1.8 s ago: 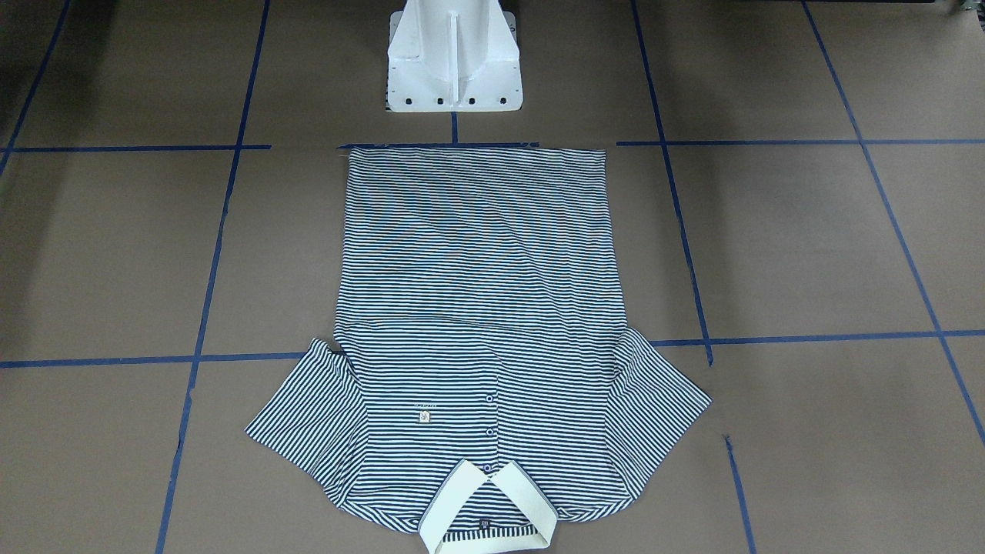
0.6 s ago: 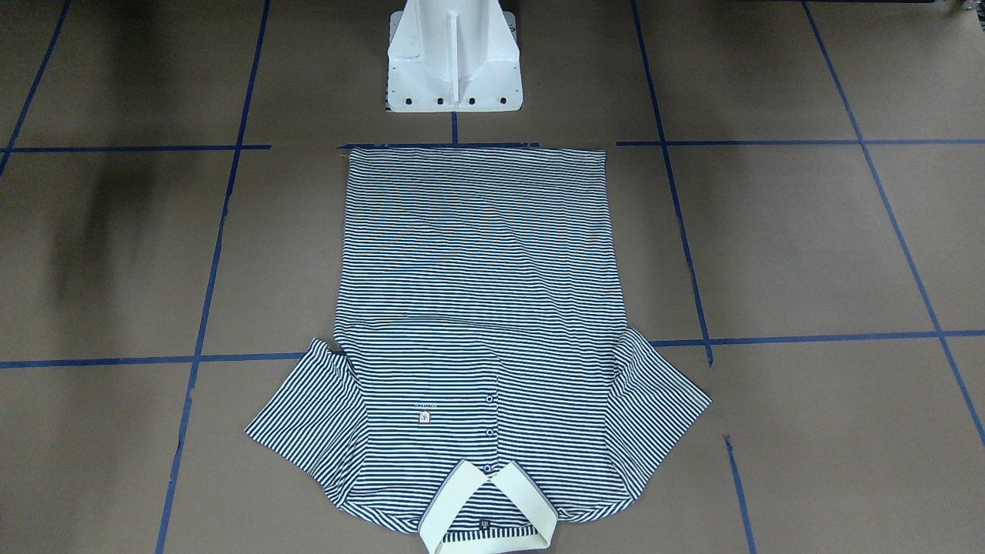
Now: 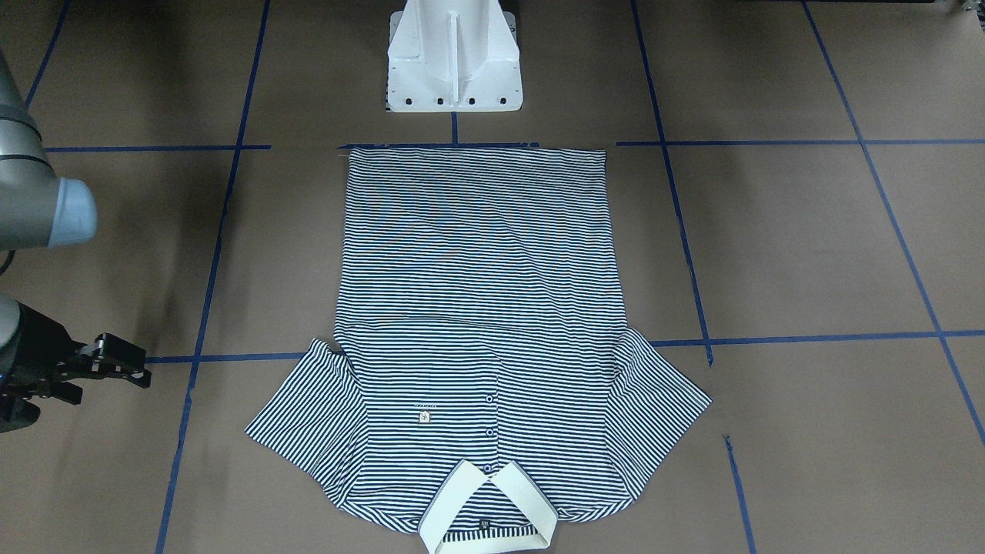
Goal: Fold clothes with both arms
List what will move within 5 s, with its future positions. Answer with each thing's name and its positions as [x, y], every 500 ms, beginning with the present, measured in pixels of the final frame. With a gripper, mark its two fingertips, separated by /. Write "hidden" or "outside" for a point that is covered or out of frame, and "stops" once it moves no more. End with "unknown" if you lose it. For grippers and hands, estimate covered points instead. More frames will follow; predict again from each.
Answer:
robot's right gripper: [143, 383]/[78, 398] [209, 389]/[146, 401] [258, 405]/[195, 419] [278, 417]/[216, 431] [282, 420]/[224, 432] [278, 423]/[238, 431] [268, 429]/[267, 429] [327, 401]/[327, 401] [398, 397]/[398, 397] [424, 425]/[423, 426] [443, 419]/[427, 425]

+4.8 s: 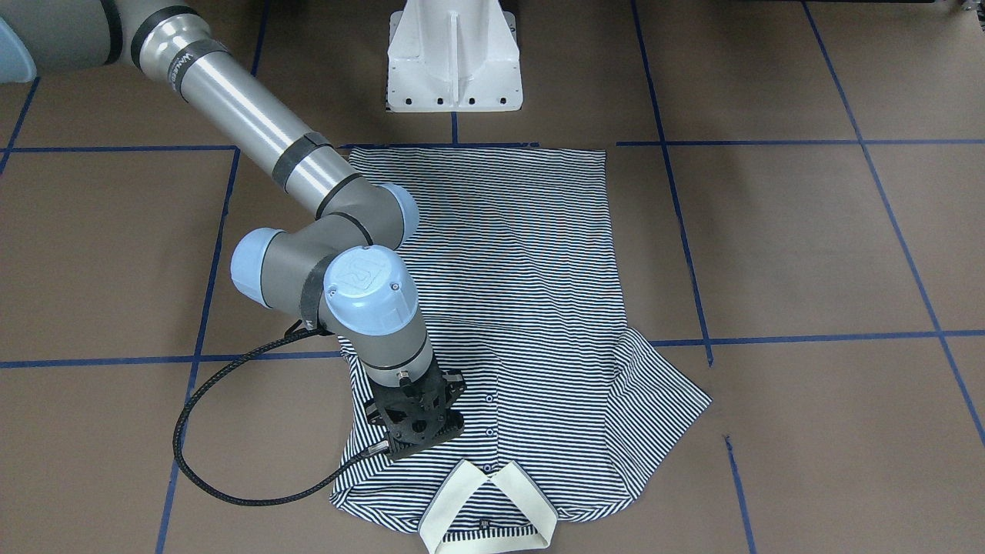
robot's left gripper: outside outside/[963, 305] [831, 345]/[775, 346] [736, 381]/[684, 390] [720, 394]/[670, 405] [716, 394]/[668, 404] [717, 396]/[675, 405] [704, 402]/[685, 406] [695, 407]/[694, 407] [626, 401]/[625, 401] [554, 413]/[553, 413]
robot's right gripper: [430, 426]/[427, 427] [453, 381]/[405, 395] [405, 307]/[338, 320] [370, 292]/[302, 304] stops

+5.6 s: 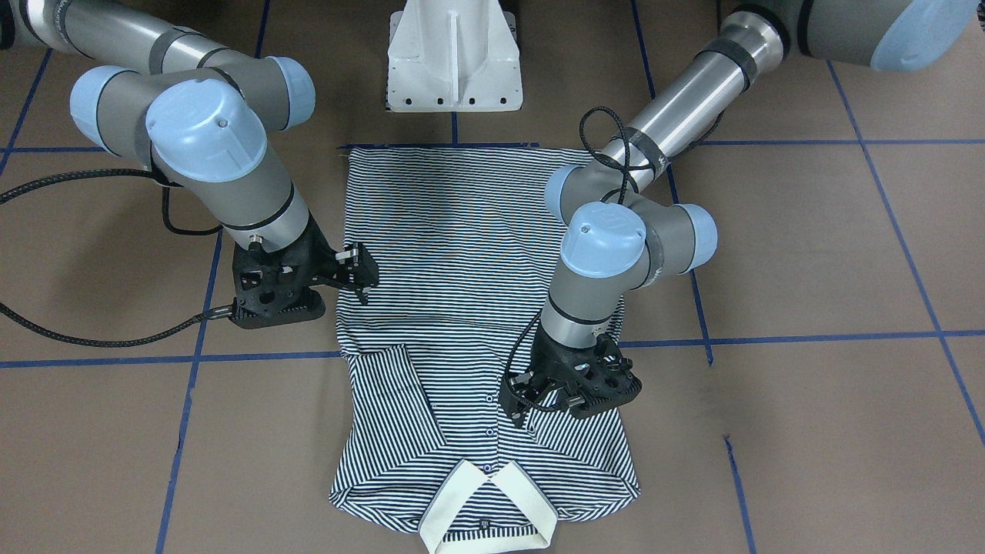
robot's left gripper: [557, 409]/[517, 422] [595, 370]/[541, 381] [674, 292]/[617, 293] [717, 252]/[659, 248] [719, 251]/[661, 247] [718, 252]/[661, 248] [719, 252]/[661, 248] [720, 252]/[661, 248] [720, 253]/[662, 249] [718, 253]/[660, 248] [723, 238]/[670, 240]
robot's right gripper: [364, 300]/[298, 310] [368, 272]/[305, 279] [368, 194]/[312, 197] [375, 159]/[323, 160] [376, 159]/[327, 158] [376, 157]/[327, 156] [378, 157]/[330, 156] [375, 159]/[333, 157] [363, 162]/[347, 161] [358, 160]/[357, 160] [364, 151]/[363, 151]

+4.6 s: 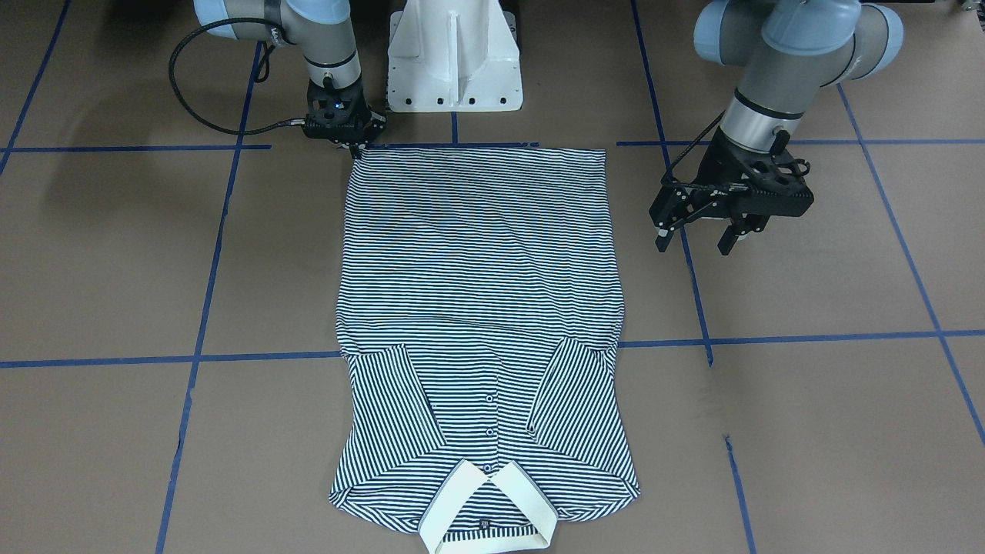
striped polo shirt: [482, 349] [482, 349] [482, 349] [482, 349] [482, 349] [482, 349] [482, 349] [482, 348] [482, 347] [477, 326] [471, 303]
robot's left gripper: [719, 253]/[661, 249] [715, 221]/[665, 226] [656, 173]/[616, 185] [621, 155]/[583, 168] [616, 151]/[579, 163] [617, 152]/[582, 165] [607, 156]/[584, 165] [594, 160]/[585, 163] [588, 158]/[587, 158] [579, 137]/[578, 137] [567, 83]/[566, 83]
robot's right gripper: [359, 158]/[359, 158] [364, 150]/[364, 150] [366, 148]/[365, 148] [365, 150]/[365, 150] [367, 150]/[366, 150] [367, 149]/[366, 150] [367, 149]/[366, 149] [367, 149]/[366, 149] [366, 146]/[365, 146] [356, 118]/[355, 119] [331, 77]/[331, 77]

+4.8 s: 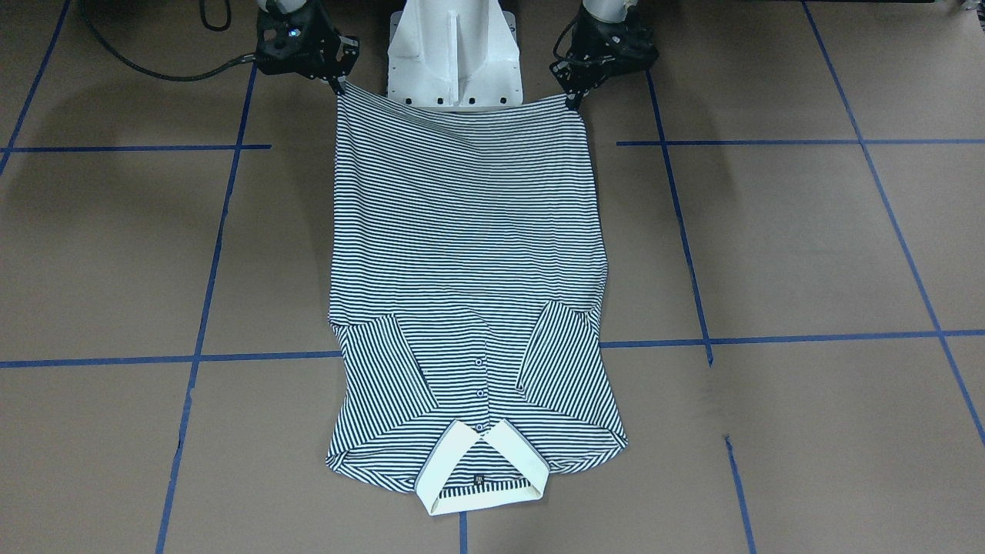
striped polo shirt: [473, 306] [469, 299] [466, 293] [468, 318] [470, 342] [471, 346] [473, 350] stops
robot's left gripper: [571, 109]/[570, 109] [560, 70]/[559, 70] [569, 119]/[568, 119] [608, 196]/[607, 196] [628, 281]/[627, 281] [632, 344]/[631, 345] [640, 370]/[639, 370] [631, 375]/[630, 375] [633, 374]/[621, 378] [670, 366]/[616, 380] [668, 351]/[612, 363]
robot's right gripper: [344, 93]/[343, 93] [330, 75]/[329, 76] [334, 147]/[333, 147] [308, 236]/[307, 236] [317, 325]/[316, 326] [330, 405]/[329, 405] [321, 445]/[320, 445] [333, 442]/[332, 442] [343, 433]/[331, 435] [358, 383]/[301, 393] [357, 313]/[304, 316]

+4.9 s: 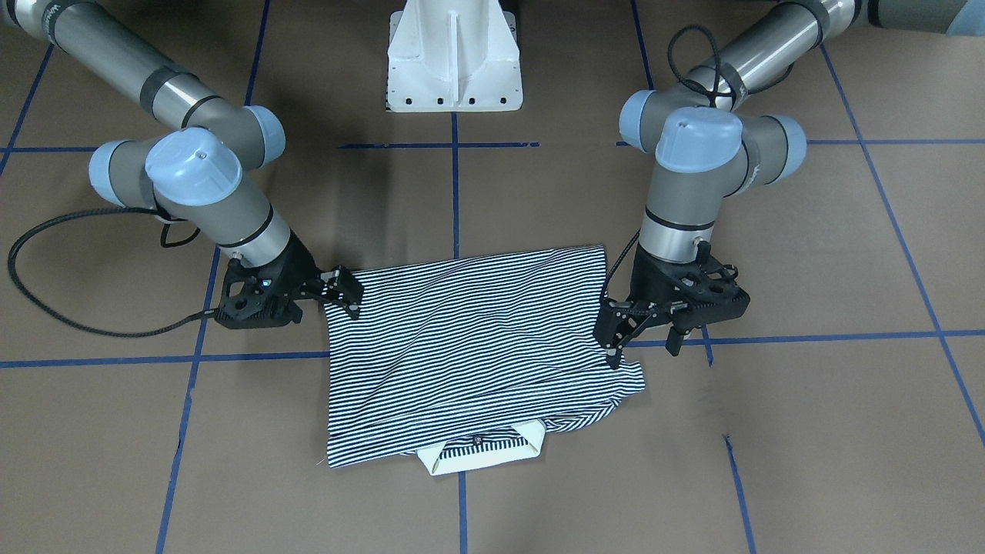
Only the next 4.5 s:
striped polo shirt: [474, 356] [474, 356] [473, 355] [446, 325] [418, 294] [385, 238] [376, 221] stops
robot's left gripper: [668, 355]/[613, 367] [665, 341]/[609, 351] [666, 341]/[610, 350] [664, 339]/[608, 349] [661, 337]/[605, 346] [646, 329]/[591, 339] [604, 298]/[552, 304] [537, 205]/[493, 215] [527, 182]/[488, 195] [526, 191]/[503, 200]
robot's right gripper: [356, 319]/[303, 323] [359, 298]/[310, 299] [350, 295]/[335, 295] [341, 276]/[340, 276] [317, 200]/[316, 200] [312, 135]/[311, 136] [314, 107]/[307, 108] [333, 110]/[291, 120] [335, 124]/[289, 136] [336, 125]/[290, 137]

